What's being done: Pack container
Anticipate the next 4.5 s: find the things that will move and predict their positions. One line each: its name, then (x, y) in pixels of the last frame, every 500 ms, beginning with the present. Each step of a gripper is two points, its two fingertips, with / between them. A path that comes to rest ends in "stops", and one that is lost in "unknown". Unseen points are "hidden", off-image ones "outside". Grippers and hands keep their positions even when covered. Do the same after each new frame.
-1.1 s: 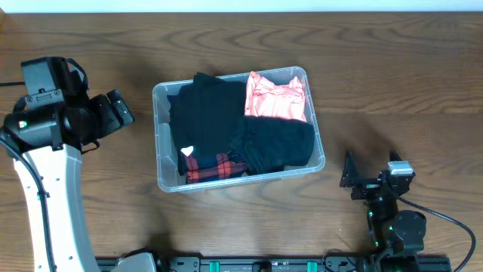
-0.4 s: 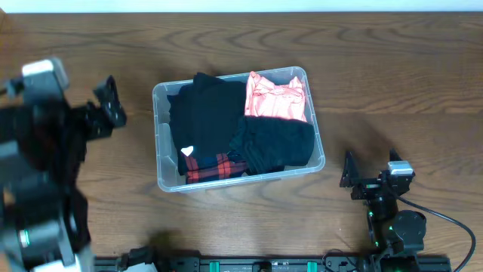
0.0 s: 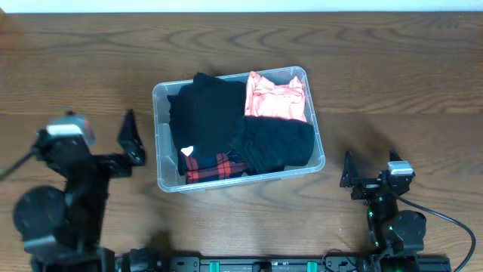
robot's left gripper: (73, 111)/(128, 108) (98, 118)/(151, 123) (100, 132)/(153, 137) (105, 137)/(157, 143) (110, 139)/(159, 143) (117, 141)/(162, 143) (127, 153)/(167, 153) stops

